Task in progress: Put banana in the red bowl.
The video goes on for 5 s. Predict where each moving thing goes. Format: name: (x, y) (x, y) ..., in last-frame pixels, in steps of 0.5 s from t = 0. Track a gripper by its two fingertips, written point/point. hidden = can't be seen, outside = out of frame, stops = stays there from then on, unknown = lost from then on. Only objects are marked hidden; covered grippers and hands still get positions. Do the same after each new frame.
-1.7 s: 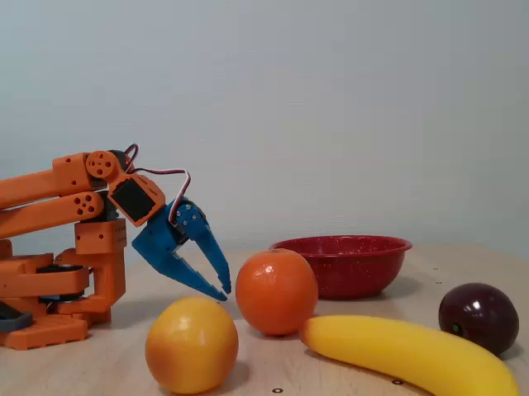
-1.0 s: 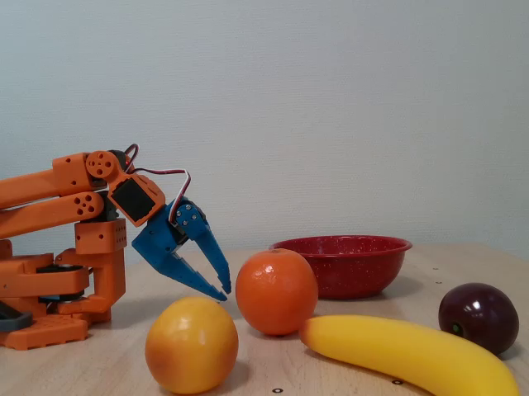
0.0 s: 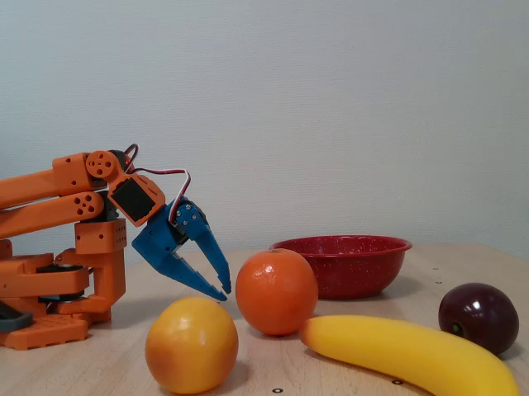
gripper: (219, 317)/(219, 317) (219, 317)/(219, 317) (219, 317)/(219, 317) (204, 318)/(204, 318) (203, 293)/(203, 293) (197, 255)/(197, 255) (214, 208)/(214, 208) (233, 189)/(233, 189) (279, 186)/(279, 186) (301, 234)/(314, 231) (318, 293)/(396, 275)

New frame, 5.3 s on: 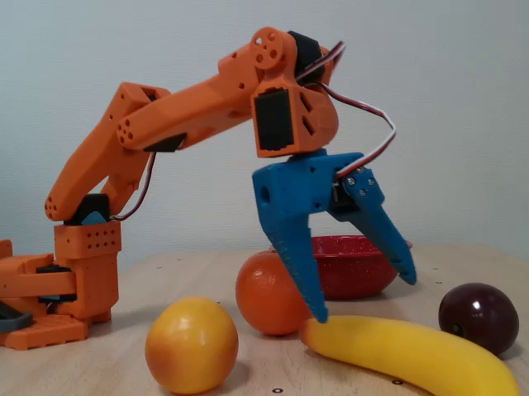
yellow banana: (418, 356) (418, 356) (418, 356) (418, 356) (418, 356) (418, 356) (418, 356) (416, 359) (413, 361) (405, 360) (396, 359)
gripper: (323, 316)/(408, 297) (338, 344)/(419, 318) (347, 370)/(425, 340) (373, 381)/(442, 347) (387, 386)/(452, 349) (393, 390)/(451, 355) outside/(452, 362) outside/(425, 375) outside/(416, 380) outside/(419, 380) (371, 391)/(406, 374)

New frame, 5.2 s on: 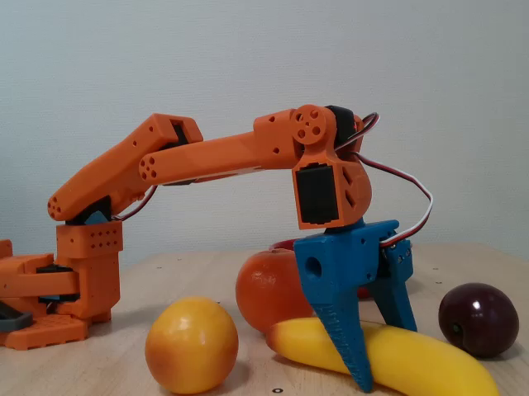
yellow banana: (393, 359) (373, 327) (334, 273) (275, 211) (283, 158) (305, 150) (312, 168) (316, 192) (320, 215) (326, 227) (327, 237)
gripper: (364, 386)/(400, 370) (340, 356)/(377, 343) (322, 297)/(360, 284) (263, 241)/(301, 230) (271, 197)/(303, 187) (306, 170)/(324, 160) (307, 185)/(317, 177) (309, 203)/(315, 196) (315, 231)/(321, 224) (318, 240)/(321, 234) (323, 239)/(322, 233)

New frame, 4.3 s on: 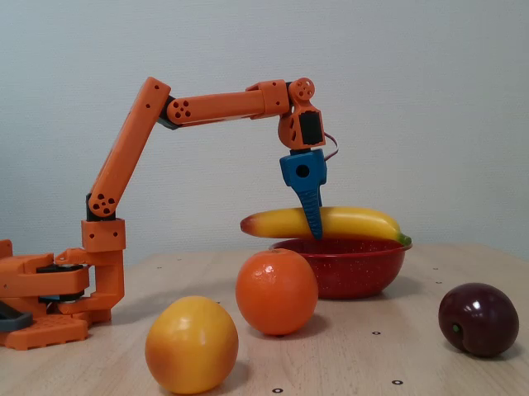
yellow banana: (326, 224) (326, 233) (327, 242) stops
gripper: (317, 240)/(320, 234) (323, 239)/(322, 233) (323, 243)/(321, 237) (331, 241)/(328, 233) (341, 231)/(341, 231) (347, 190)/(347, 190) (312, 167)/(312, 167) (277, 165)/(277, 165) (260, 190)/(260, 190) (241, 235)/(241, 235) (221, 298)/(221, 298)

